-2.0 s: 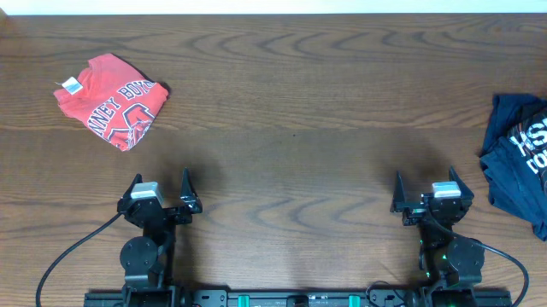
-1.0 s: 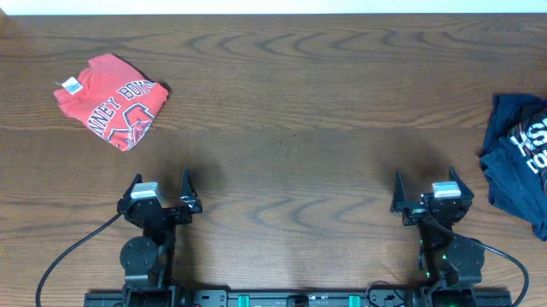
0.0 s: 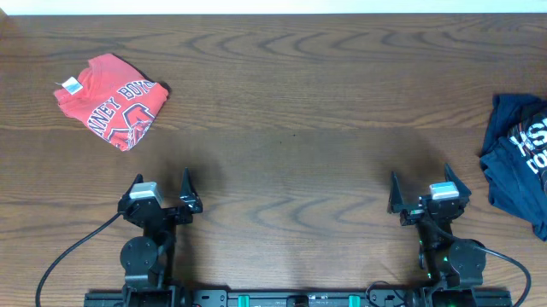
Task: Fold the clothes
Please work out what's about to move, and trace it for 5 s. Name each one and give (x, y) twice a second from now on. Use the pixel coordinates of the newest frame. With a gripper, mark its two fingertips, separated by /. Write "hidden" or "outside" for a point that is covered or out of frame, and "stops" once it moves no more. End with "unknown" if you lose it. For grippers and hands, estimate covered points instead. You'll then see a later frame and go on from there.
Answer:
black printed jersey: (532, 143) (532, 143) (532, 143) (532, 143) (532, 143) (532, 143) (532, 143) (530, 140) (497, 125) (368, 153) (349, 147)
robot's left gripper: (141, 177)/(186, 172) (139, 173)/(185, 169) (141, 164)/(186, 157) (146, 167)/(190, 160) stops
robot's right gripper: (394, 173)/(443, 166) (406, 163)/(457, 159) (398, 136)/(445, 131) (462, 115)/(505, 132) outside outside outside outside (466, 42)/(466, 42) (292, 122)/(292, 122) (273, 85)/(277, 82)

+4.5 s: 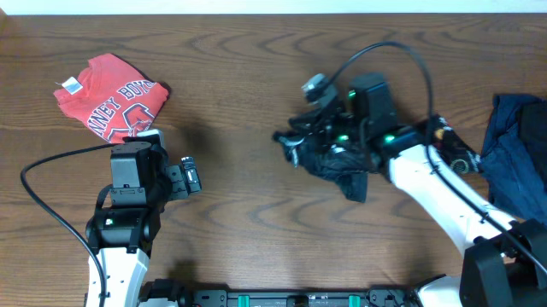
black printed jersey: (368, 153) (349, 147) (343, 145) (342, 145) (342, 145) (336, 147) (329, 150) (320, 154) (314, 156) (314, 155) (333, 148)
robot's left gripper: (148, 171)/(191, 164) (148, 170)/(191, 163) (157, 168)/(200, 162) (213, 160)/(249, 157) (280, 171)/(306, 167) (321, 178)/(333, 177) (317, 170)/(318, 170) (263, 154)/(263, 154) (260, 156)/(261, 156) (259, 157)/(260, 157) (239, 164)/(240, 164)
robot's right gripper: (292, 122)/(292, 122) (273, 85)/(277, 82) (319, 110)/(361, 102) (371, 127)/(413, 135) (395, 133)/(434, 148) (395, 134)/(434, 149) (392, 147)/(432, 161) (385, 153)/(421, 165) (342, 170)/(379, 171) (356, 181)/(356, 181) (441, 146)/(450, 152)

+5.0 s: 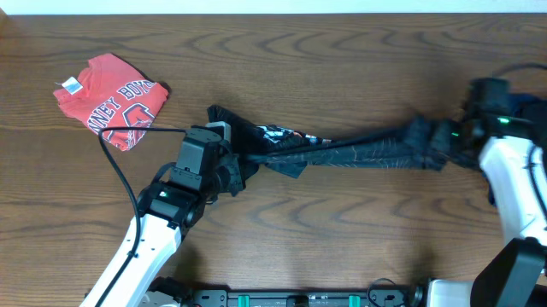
black printed jersey: (333, 148) (337, 159) (339, 165) (338, 165) (336, 163) (342, 159) (359, 159) (355, 156) (351, 117) (348, 79) (340, 75)
robot's left gripper: (239, 164)/(240, 164) (234, 162)/(235, 162) (234, 162)/(235, 162) (234, 162)/(235, 162) (233, 163)/(234, 162) (224, 152)/(225, 153) (182, 133)/(183, 133) (205, 132)/(206, 133) (244, 44)/(245, 44) outside (211, 113)/(212, 113)
robot's right gripper: (441, 146)/(450, 152) (442, 158)/(460, 170) (410, 189)/(428, 200) (412, 201)/(418, 205) (417, 203)/(417, 203) (459, 139)/(459, 139) (533, 118)/(533, 118) (512, 106)/(512, 106) (487, 48)/(487, 48) outside (477, 118)/(477, 118)

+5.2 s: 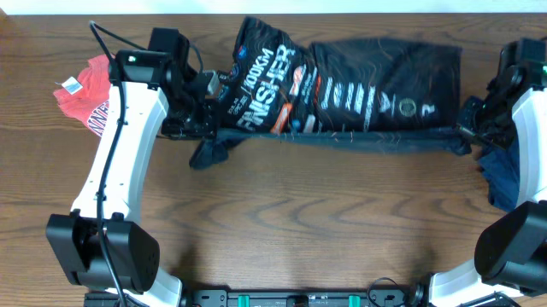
black printed jersey: (333, 96) (333, 102) (329, 104) (347, 157) (432, 191) (454, 193) stops
robot's left gripper: (212, 136)/(213, 136) (213, 134)/(214, 134) (174, 114)/(175, 115) (106, 119)/(108, 119) outside (226, 55)/(236, 57) (297, 82)/(320, 92) (375, 126)/(392, 141) (391, 142)/(408, 159) (399, 132)/(418, 151) (406, 136)/(426, 155)
robot's right gripper: (467, 139)/(467, 139) (467, 137)/(467, 137) (528, 94)/(528, 94) outside outside (510, 61)/(510, 61) (527, 70)/(527, 70) (526, 74)/(526, 74) (524, 77)/(524, 77) stops

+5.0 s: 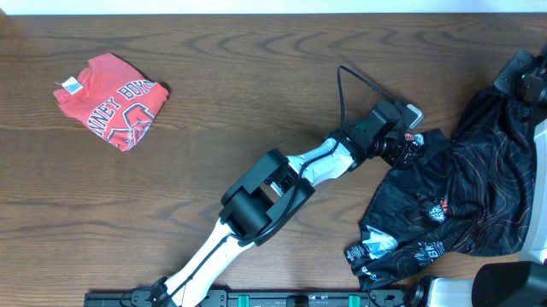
black printed jersey: (456, 193) (456, 193) (456, 191) (404, 150) (361, 123) (349, 120) (350, 125) (352, 125) (352, 125) (352, 125) (337, 122)
robot's left gripper: (406, 136)/(426, 155) (406, 137)/(421, 149) (406, 137)/(407, 137) (306, 40)/(307, 40) (238, 3)/(239, 3) outside (202, 50)/(237, 49) (211, 117)/(251, 114) (225, 171)/(262, 166) (250, 178)/(256, 177) (223, 161)/(224, 161)
robot's right gripper: (522, 77)/(522, 77) (522, 77)/(522, 77) (522, 77)/(522, 77) (522, 64)/(522, 64) (461, 39)/(461, 39) (450, 11)/(472, 24) (437, 66)/(472, 86) (447, 105)/(486, 126) (444, 114)/(485, 134) stops

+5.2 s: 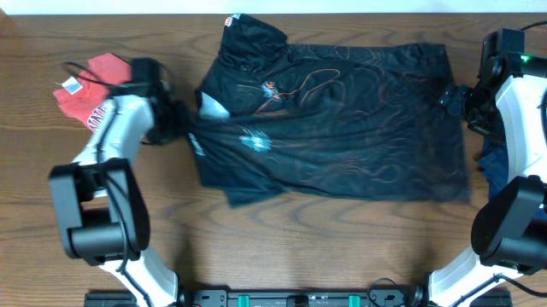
black printed jersey: (327, 120) (320, 121) (320, 121) (320, 121) (319, 122) (318, 124) stops
robot's left gripper: (181, 130)/(184, 129) (169, 183)/(205, 163) (195, 201)/(221, 191) (204, 199)/(220, 193) (219, 215)/(220, 214) (228, 219)/(229, 219) (233, 225)/(249, 221) (222, 222)/(242, 219) (220, 218)/(241, 215) stops
robot's right gripper: (443, 115)/(484, 135) (440, 131)/(481, 151) (409, 166)/(450, 181) (402, 185)/(442, 201) (404, 184)/(443, 201) (415, 183)/(452, 205) (419, 192)/(456, 213) (415, 194)/(450, 217) (418, 193)/(448, 222) (448, 197)/(475, 231) (449, 205)/(461, 222)

